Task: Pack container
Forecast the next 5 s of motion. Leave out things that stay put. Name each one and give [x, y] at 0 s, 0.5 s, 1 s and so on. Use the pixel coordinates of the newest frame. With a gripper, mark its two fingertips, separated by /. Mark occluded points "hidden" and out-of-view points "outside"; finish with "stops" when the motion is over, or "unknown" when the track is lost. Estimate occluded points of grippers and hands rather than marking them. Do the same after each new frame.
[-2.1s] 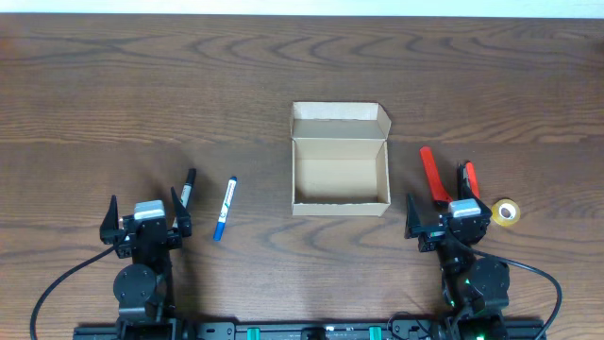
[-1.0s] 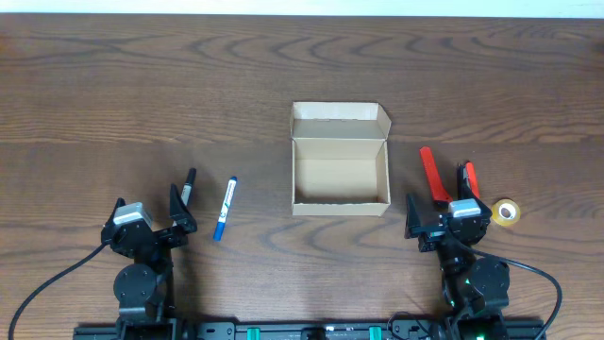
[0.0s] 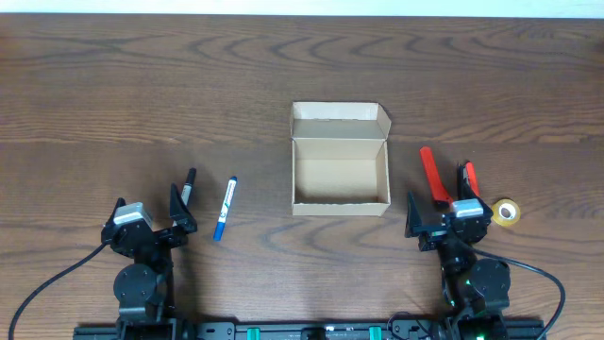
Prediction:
red box cutter: [434, 177] [434, 177] [434, 177] [434, 177] [434, 177] [434, 177] [434, 177] [434, 177] [432, 176] [431, 176] [424, 139]
robot's right gripper: [411, 194]/[461, 187] [436, 185]/[491, 183] [433, 153]/[487, 142] [428, 163]/[475, 155] [421, 148]/[463, 136] [415, 171]/[454, 159] [412, 176]/[450, 167] [409, 186]/[448, 178] [415, 184]/[442, 179] [428, 177]/[428, 177] [427, 159]/[428, 159]

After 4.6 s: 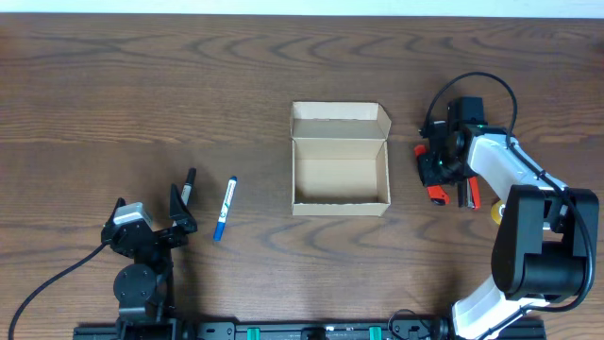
red box cutter: [430, 176] [423, 130] [391, 121] [346, 153] [339, 166] [339, 178] stops
robot's right gripper: [428, 175]/[428, 175] [426, 145]/[427, 145] [380, 134]/[380, 133] [345, 153]/[345, 152] [342, 171]/[342, 170] [341, 176]/[341, 175] [342, 181]/[342, 170] [364, 104]/[399, 63] [502, 121]/[554, 127] [466, 166]/[509, 173] [454, 175]/[492, 182]

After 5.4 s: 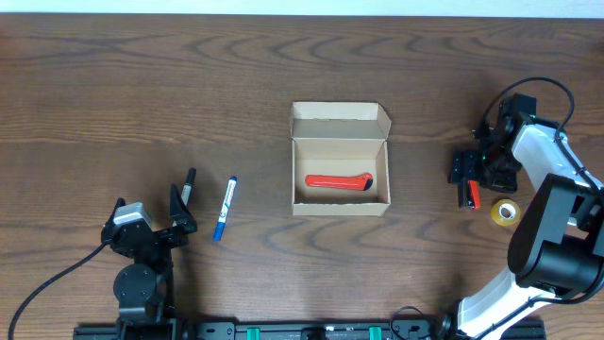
red and black stapler: [468, 185] [468, 185] [466, 184] [463, 102] [359, 151] [347, 163] [342, 172] hidden hidden [354, 166] [354, 167]
robot's right gripper: [451, 180]/[488, 187] [450, 188]/[482, 195] [465, 189]/[466, 189] [455, 108]/[457, 108] [361, 157]/[362, 155] [351, 167]/[351, 166] [345, 179]/[345, 178] [345, 184]/[345, 174] [352, 162]/[355, 144] [470, 111]/[513, 102] [500, 148]/[538, 167]

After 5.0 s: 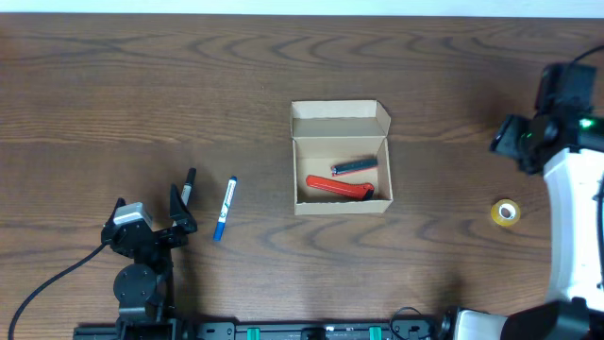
yellow tape roll: [505, 212] [505, 212] [505, 212] [505, 212] [505, 212] [505, 212] [496, 192] [480, 154] [463, 115] [401, 126] [357, 158]
robot's right gripper: [504, 143]/[543, 162] [485, 185]/[517, 209] [482, 186]/[513, 209] [475, 190]/[505, 212] [474, 190]/[503, 211] [473, 187]/[501, 209] [475, 189]/[495, 205] [485, 196]/[486, 196] [466, 139]/[466, 139] [391, 144]/[391, 144] [358, 168]/[358, 168]

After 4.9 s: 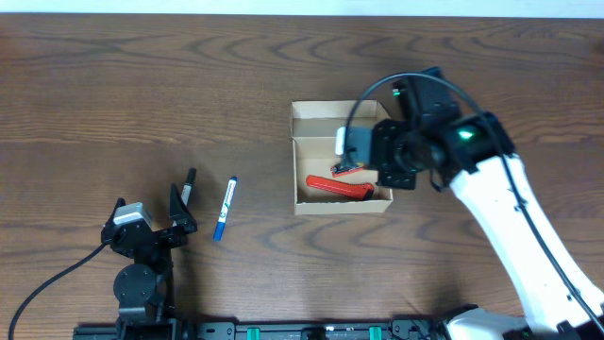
yellow tape roll: [361, 157] [331, 169] [330, 172] [330, 175] [327, 180] [325, 185] [322, 192] stops
robot's left gripper: [124, 196]/[173, 186] [124, 196]/[173, 186] [124, 196]/[173, 186] [124, 196]/[173, 186] [139, 197]/[183, 189] [134, 225]/[180, 204] [132, 165]/[184, 160] [153, 174]/[193, 176] [164, 192]/[206, 195] [169, 195]/[211, 198] [180, 202]/[211, 204]
robot's right gripper: [363, 164]/[363, 164] [337, 174]/[337, 174] [331, 184]/[331, 183] [330, 185]/[329, 177] [345, 134]/[368, 90] [495, 68]/[554, 70] [499, 100]/[546, 117] [494, 104]/[541, 118] [483, 133]/[527, 148] [480, 136]/[524, 151] [480, 136]/[523, 150]

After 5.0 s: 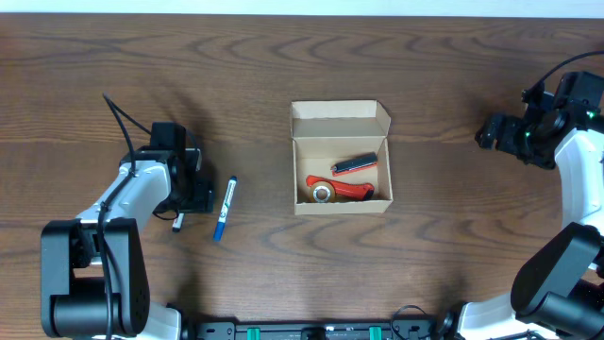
white marker with black cap: [184, 200] [200, 193] [255, 159] [328, 151] hidden hidden [338, 176] stops
robot's left gripper: [180, 202]/[211, 204] [202, 208]/[203, 208] [239, 109]/[241, 110] [345, 170]/[345, 172] [342, 168]/[342, 169] [338, 179]/[338, 180] [330, 175]/[332, 197] [311, 94]/[330, 143] [147, 107]/[204, 117] [182, 192]/[228, 197] [202, 215]/[243, 218]
robot's right gripper: [480, 136]/[523, 150] [480, 136]/[523, 150] [481, 133]/[524, 147] [491, 134]/[535, 150] stops

